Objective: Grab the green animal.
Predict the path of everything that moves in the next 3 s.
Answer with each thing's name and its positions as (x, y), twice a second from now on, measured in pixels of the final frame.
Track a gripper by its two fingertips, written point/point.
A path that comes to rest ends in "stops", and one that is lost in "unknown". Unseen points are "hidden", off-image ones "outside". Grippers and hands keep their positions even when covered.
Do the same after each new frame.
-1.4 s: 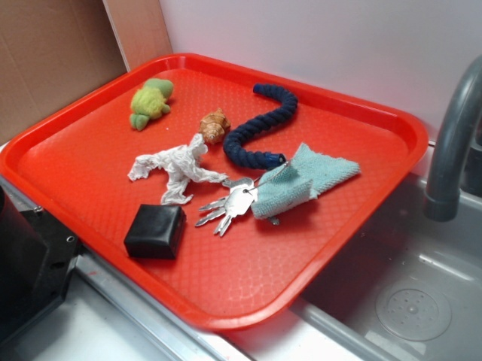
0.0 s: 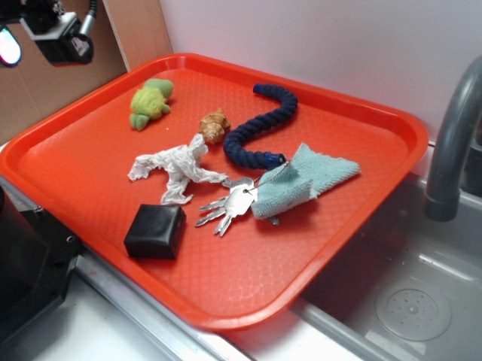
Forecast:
green plush turtle: (151, 102) (151, 102) (151, 102) (144, 102) (132, 102) (77, 46) (49, 35)
robot's right gripper: (21, 62)/(78, 60) (59, 76)/(111, 73) (113, 91)/(159, 86) (132, 105)/(174, 101) (132, 106)/(161, 105) (79, 52)/(109, 53) (65, 44)/(91, 47)

